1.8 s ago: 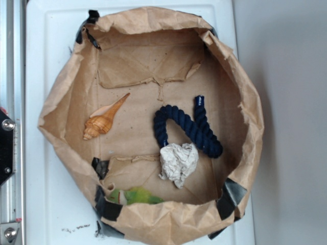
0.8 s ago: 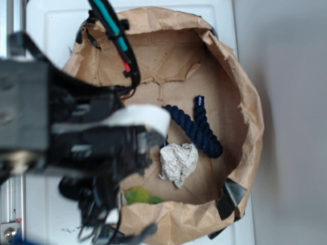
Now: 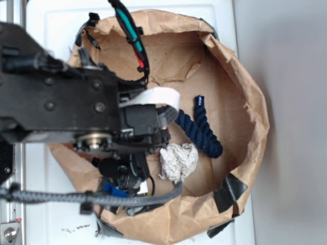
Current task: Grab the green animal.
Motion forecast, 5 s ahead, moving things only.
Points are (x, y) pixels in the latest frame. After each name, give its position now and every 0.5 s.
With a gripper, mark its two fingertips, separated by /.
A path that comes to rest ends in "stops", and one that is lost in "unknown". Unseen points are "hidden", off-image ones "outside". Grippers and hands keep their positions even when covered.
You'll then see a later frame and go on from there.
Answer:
crumpled white paper: (179, 163) (179, 163) (181, 164) (185, 164) (189, 164) hidden hidden hidden hidden (188, 166) (188, 166)
dark blue rope: (188, 127) (188, 127) (188, 127) (188, 127) (188, 127) hidden hidden hidden hidden (195, 123) (195, 123)
black robot gripper: (130, 115)/(135, 156) (137, 113)/(143, 154) (158, 109)/(167, 150) (163, 115)/(169, 155) (169, 120)/(171, 161) (195, 128)/(199, 167) (197, 128)/(199, 168) (160, 118)/(162, 159) (124, 108)/(124, 150) (105, 102)/(109, 145) (142, 113)/(148, 155)

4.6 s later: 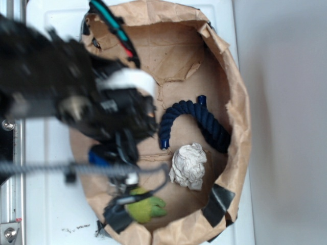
black robot gripper: (115, 105)/(123, 148) (149, 115)/(155, 157) (135, 122)/(135, 163) (104, 119)/(107, 162) (97, 118)/(101, 162) (97, 124)/(106, 166) (100, 127)/(111, 169) (110, 136)/(116, 178) (115, 140)/(120, 182) (122, 143)/(127, 185) (138, 152)/(143, 191)

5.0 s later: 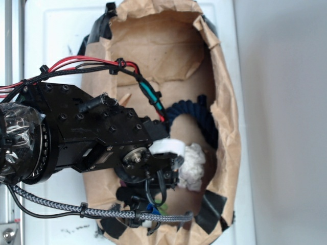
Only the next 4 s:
orange spiral seashell: (105, 119) (105, 119) (107, 119) (112, 119) (112, 119) (111, 121) stops
black robot gripper: (138, 152)/(143, 191) (132, 151)/(134, 190) (129, 156)/(131, 195) (132, 170)/(136, 208) (137, 186)/(140, 217) (131, 191)/(133, 213) (98, 178)/(99, 198) (79, 175)/(81, 195) (109, 189)/(111, 209)

